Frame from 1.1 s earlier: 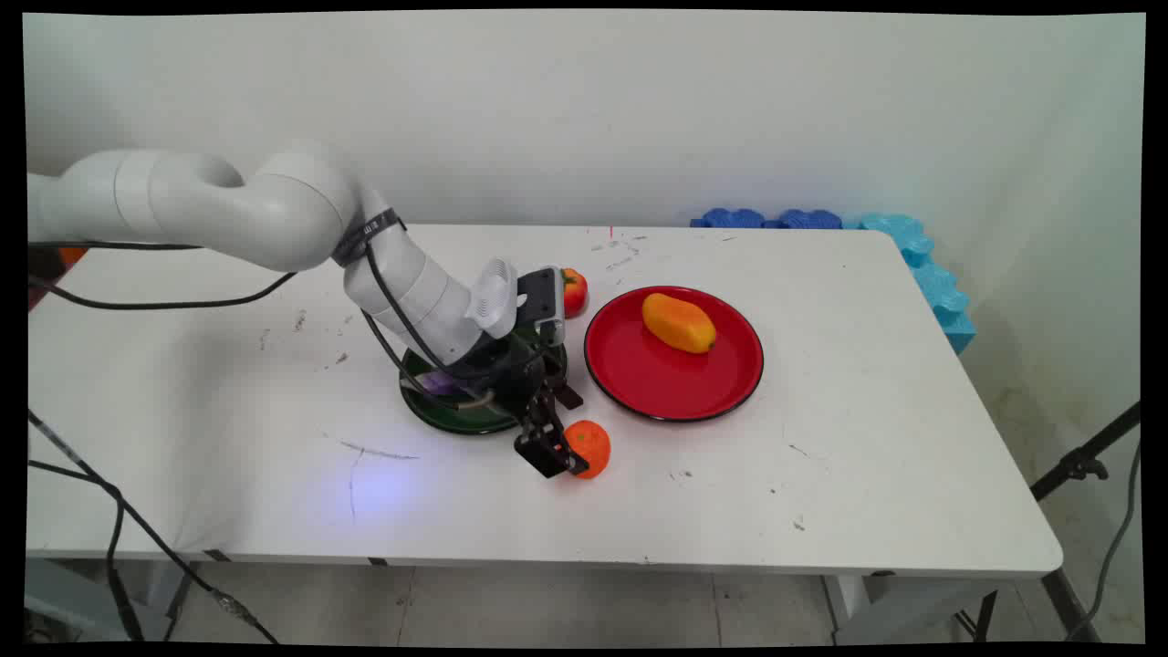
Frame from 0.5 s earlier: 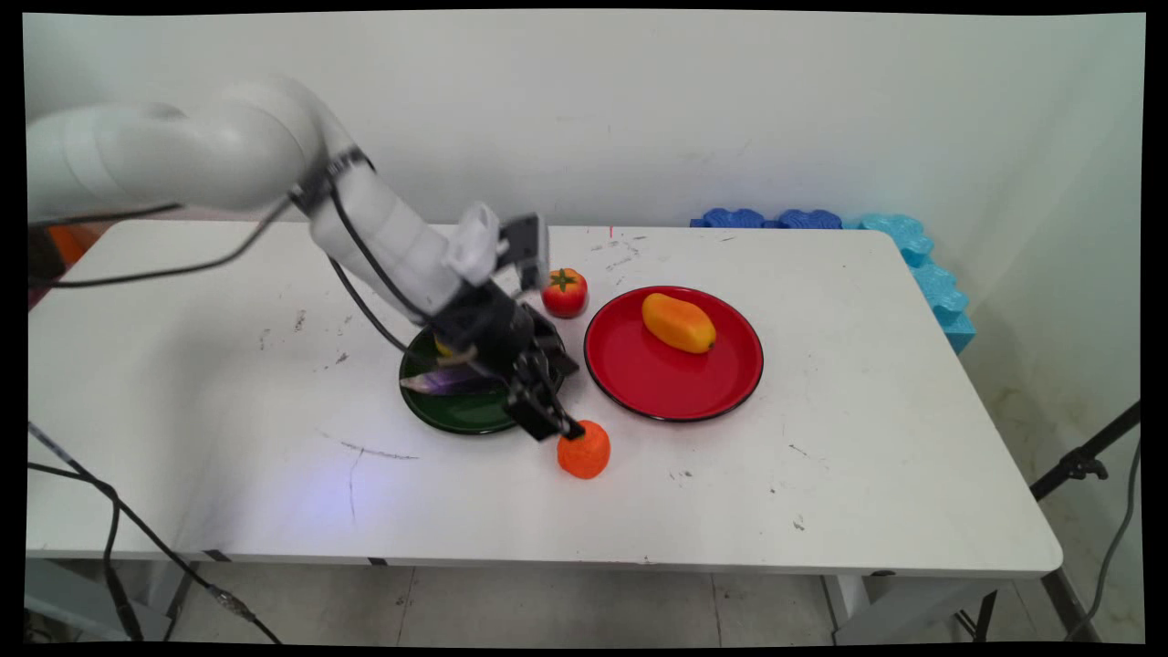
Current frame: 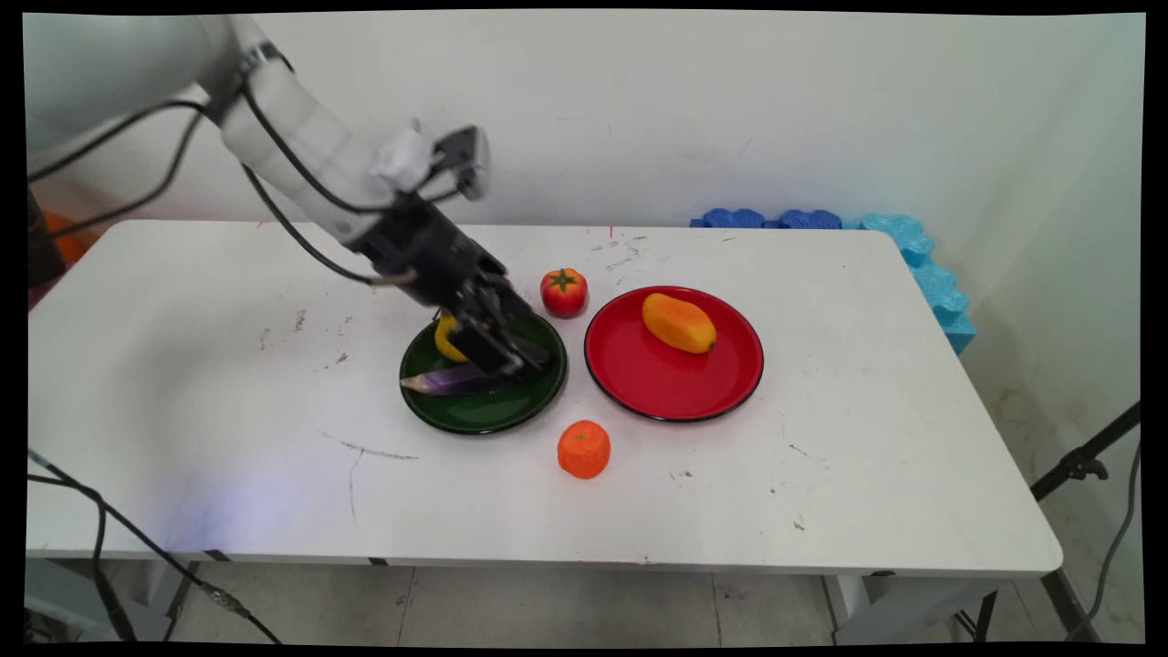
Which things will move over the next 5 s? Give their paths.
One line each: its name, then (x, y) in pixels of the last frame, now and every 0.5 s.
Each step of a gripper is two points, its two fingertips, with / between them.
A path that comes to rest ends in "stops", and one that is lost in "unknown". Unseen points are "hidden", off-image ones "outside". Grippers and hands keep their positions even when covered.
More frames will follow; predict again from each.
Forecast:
purple eggplant: (480, 372) (480, 372) (480, 372) (480, 372) (480, 372) (480, 372) (480, 372) (483, 373) (484, 347) (496, 335) (518, 367)
black robot gripper: (524, 374)/(524, 316) (474, 342)/(468, 291) (467, 345)/(462, 297) (475, 358)/(475, 315) (482, 370)/(489, 328) (487, 381)/(498, 339) (490, 386)/(503, 347) (497, 377)/(503, 360) (496, 349)/(503, 333) (508, 336)/(516, 318) (530, 367)/(539, 349)

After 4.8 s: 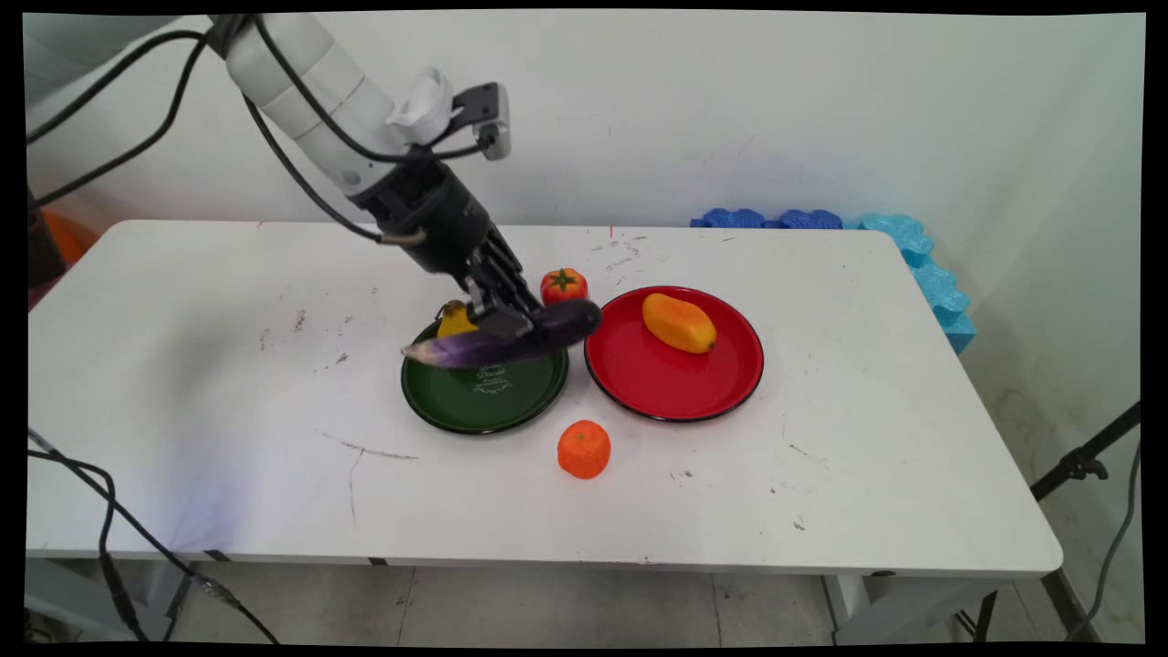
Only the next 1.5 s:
purple eggplant: (509, 339) (531, 408) (554, 458) (570, 482)
black robot gripper: (522, 339)/(531, 321) (543, 408)/(552, 390) (565, 461)/(574, 440) (581, 485)/(589, 463)

